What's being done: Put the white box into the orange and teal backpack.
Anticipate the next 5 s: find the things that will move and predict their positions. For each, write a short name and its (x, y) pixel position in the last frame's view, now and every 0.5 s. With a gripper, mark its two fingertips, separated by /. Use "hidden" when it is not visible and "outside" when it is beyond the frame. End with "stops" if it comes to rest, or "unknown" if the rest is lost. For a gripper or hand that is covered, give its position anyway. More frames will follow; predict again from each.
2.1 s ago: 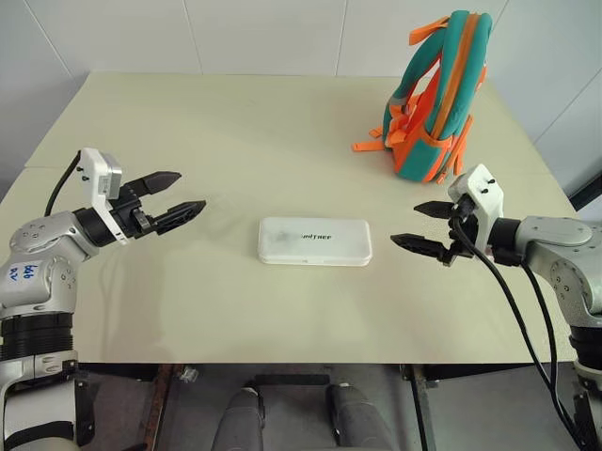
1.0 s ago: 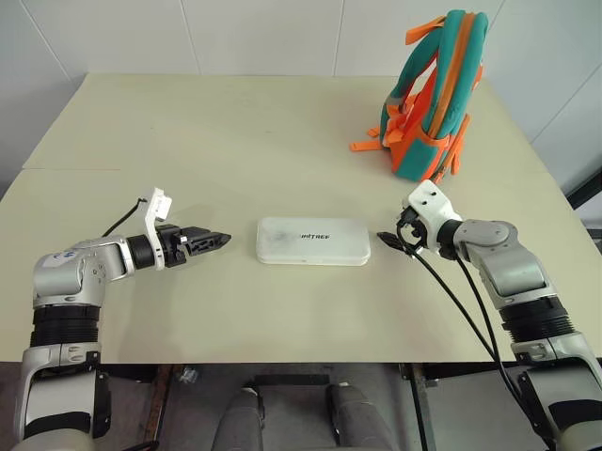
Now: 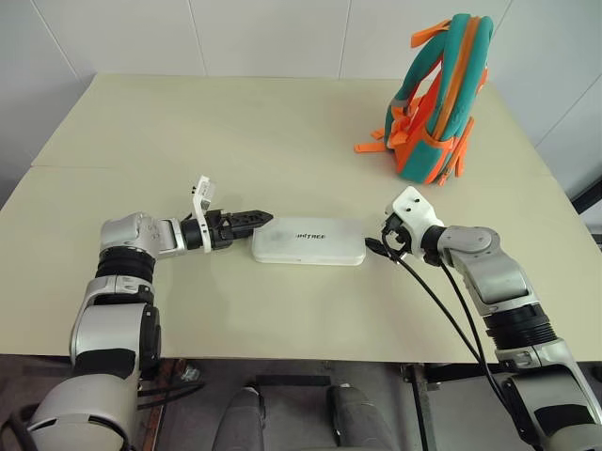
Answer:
white box: (309, 241) (305, 253) (290, 254) (294, 255) (296, 255) (296, 255) (295, 255) (284, 245) (269, 209) (267, 193) (256, 192)
orange and teal backpack: (438, 104) (438, 104) (414, 101) (425, 103) (436, 106) (443, 107) (441, 106) (431, 102) (427, 100) (423, 97) (408, 106)
left gripper: (262, 228)/(274, 217) (277, 236)/(288, 226) (235, 234)/(245, 226) (232, 253)/(242, 241) (248, 260)/(257, 245) (262, 261)/(270, 247) (265, 263)/(269, 253) (254, 253)/(259, 245) (237, 219)/(243, 211) (233, 206)/(239, 199) (225, 205)/(230, 198)
right gripper: (363, 240)/(386, 222) (357, 235)/(379, 218) (355, 237)/(378, 219) (349, 235)/(371, 218) (348, 236)/(370, 219) (347, 237)/(370, 219) (353, 231)/(377, 212) (386, 194)/(418, 173) (428, 135)/(468, 125) (412, 116)/(450, 109) (419, 126)/(450, 121)

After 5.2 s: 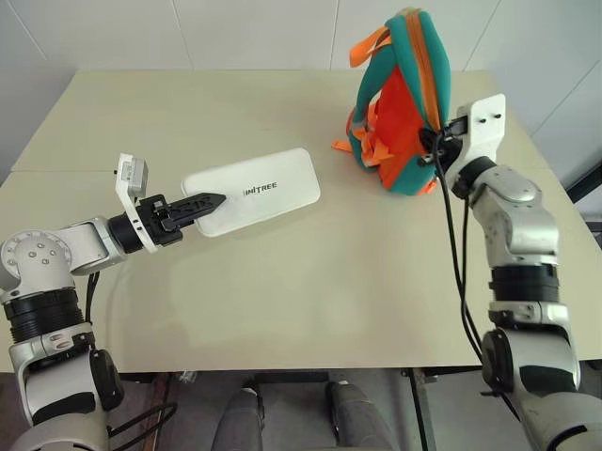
white box: (252, 192) (259, 187) (267, 183) (269, 182) (269, 182) (266, 181) (261, 182) (243, 174) (227, 161) (212, 148) (193, 155)
orange and teal backpack: (402, 109) (425, 138) (450, 164) (461, 171) (461, 175) (460, 175) (460, 174) (448, 170) (414, 179) (375, 191) (341, 205)
beige plush zipper charm: (408, 26) (424, 52) (445, 77) (441, 82) (439, 85) (437, 86) (437, 86) (425, 84) (363, 113) (290, 151) (230, 197)
left gripper: (221, 205)/(227, 197) (228, 197)/(234, 190) (236, 192)/(241, 185) (238, 192)/(244, 185) (238, 191)/(244, 184) (235, 189)/(241, 183) (231, 191)/(237, 185) (215, 184)/(220, 178) (195, 172)/(201, 167) (176, 160)/(182, 157) (153, 162)/(160, 166)
right gripper: (421, 131)/(450, 126) (447, 166)/(487, 154) (469, 198)/(520, 178) (507, 141)/(566, 112) (429, 175)/(477, 144) (371, 206)/(413, 186) (380, 158)/(419, 153) (368, 124)/(393, 132) (352, 155)/(371, 161) (337, 202)/(352, 202) (324, 242)/(335, 237)

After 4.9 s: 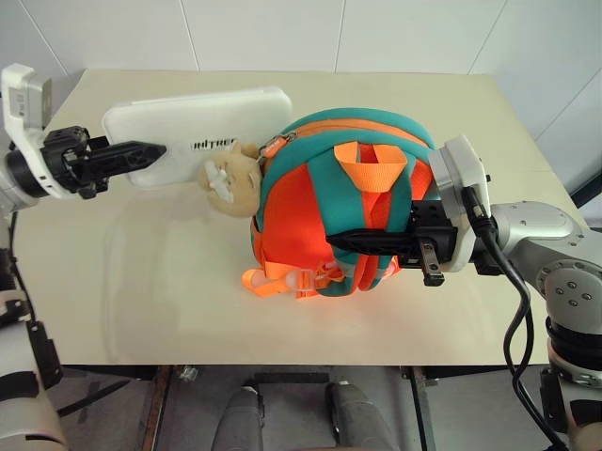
white box: (199, 137) (151, 154) (128, 165) (161, 186) (232, 189) hidden hidden hidden hidden hidden hidden
orange and teal backpack: (343, 201) (338, 202) (336, 199) (339, 198) (337, 194) (336, 189) (331, 188) (329, 190) (335, 188) stops
beige plush zipper charm: (232, 180) (229, 198) (233, 210) (246, 226) (252, 221) (254, 210) (253, 207) (249, 212) (254, 204) (241, 186) (215, 179)
left gripper: (160, 150)/(167, 148) (109, 164)/(114, 167) (84, 175)/(89, 180) (119, 188)/(125, 201) (190, 181)/(198, 198) (257, 183)/(264, 199) (273, 182)/(281, 207) (235, 179)/(248, 222) (234, 186)/(247, 223) (234, 177)/(244, 194) (206, 170)/(214, 181)
right gripper: (325, 239)/(337, 234) (323, 235)/(334, 230) (322, 227)/(333, 224) (320, 224)/(331, 220) (316, 222)/(327, 218) (310, 220)/(322, 216) (306, 220)/(317, 216) (304, 221)/(315, 217) (305, 220)/(316, 216) (308, 216)/(319, 213) (312, 212)/(324, 210)

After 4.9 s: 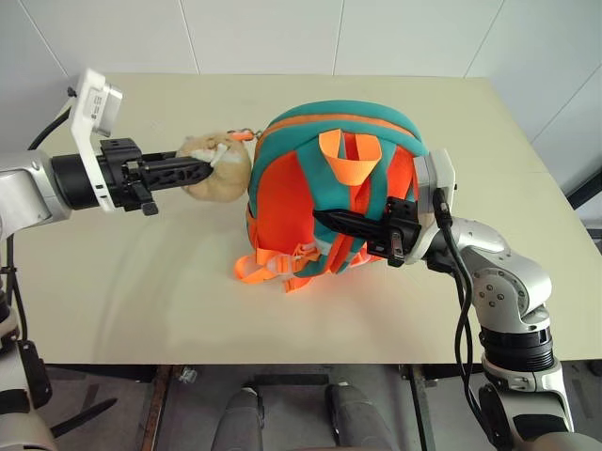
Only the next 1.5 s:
orange and teal backpack: (335, 188) (333, 188) (336, 195) (342, 198)
beige plush zipper charm: (214, 166) (216, 228) (226, 228) (245, 221)
left gripper: (205, 158)/(214, 169) (209, 219)/(217, 228) (218, 215)/(228, 230) (163, 163)/(189, 196)
right gripper: (312, 212)/(324, 210) (313, 212)/(325, 210) (327, 229)/(345, 216) (428, 257)/(446, 215)

